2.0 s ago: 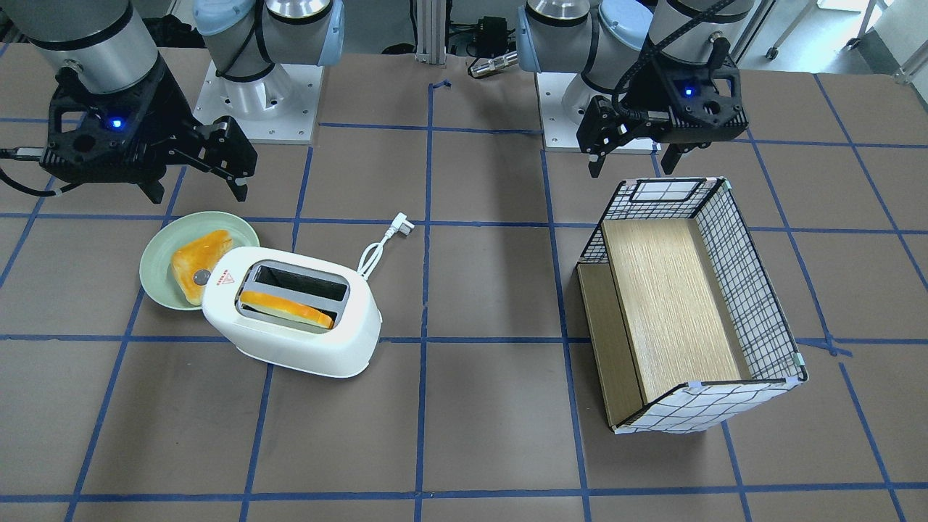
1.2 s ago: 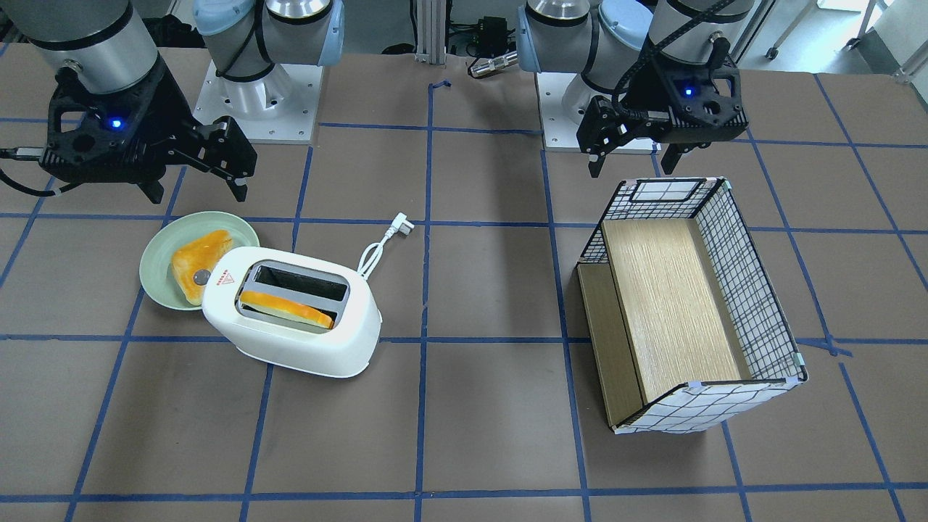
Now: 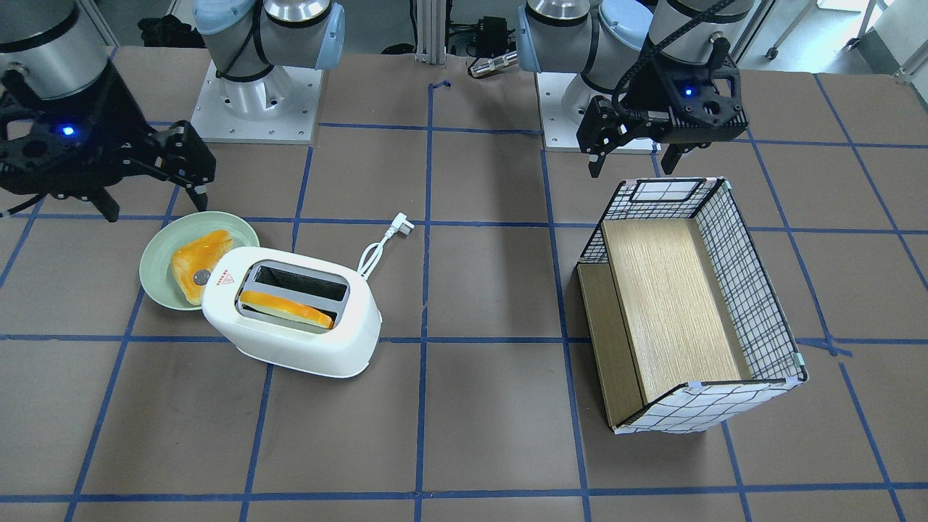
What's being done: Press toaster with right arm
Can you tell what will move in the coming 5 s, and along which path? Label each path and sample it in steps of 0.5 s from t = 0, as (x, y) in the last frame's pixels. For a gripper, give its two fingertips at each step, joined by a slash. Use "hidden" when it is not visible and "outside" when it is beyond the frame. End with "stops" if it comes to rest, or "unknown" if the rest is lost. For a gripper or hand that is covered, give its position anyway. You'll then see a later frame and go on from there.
robot's right gripper: (187, 209)/(105, 220) (151, 226)/(81, 244) (176, 254)/(143, 269) (162, 270)/(156, 273) (175, 278)/(175, 278) (194, 282)/(194, 282) (200, 278)/(200, 279) (209, 270)/(209, 270) (212, 271)/(212, 271) (209, 280)/(208, 280) (207, 286)/(207, 286)

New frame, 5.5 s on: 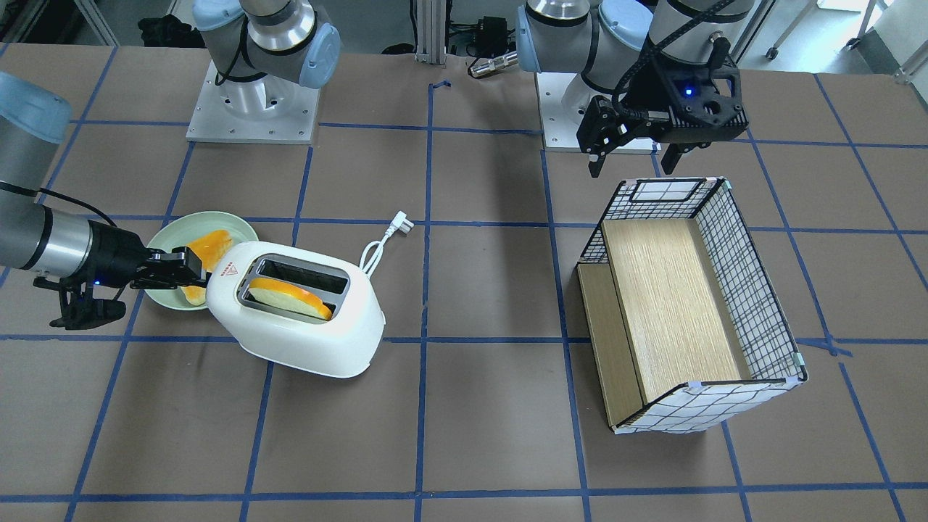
robot's right gripper: (218, 282)/(218, 282) (221, 284)/(221, 284) (217, 288)/(217, 288) (207, 283)/(207, 283) (190, 263)/(190, 263) (123, 211)/(123, 211) (94, 174)/(94, 174) (152, 176)/(151, 176) (202, 183)/(202, 182) (233, 192)/(203, 190) (247, 185)/(170, 184)

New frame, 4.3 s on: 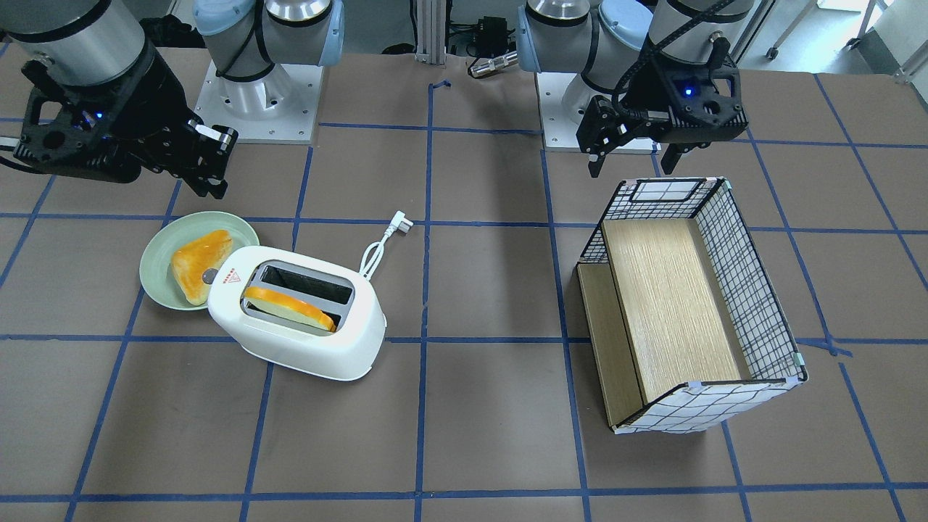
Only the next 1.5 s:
robot's right gripper: (220, 191)/(210, 190) (253, 187)/(187, 187) (228, 188)/(148, 181) (237, 188)/(160, 181)

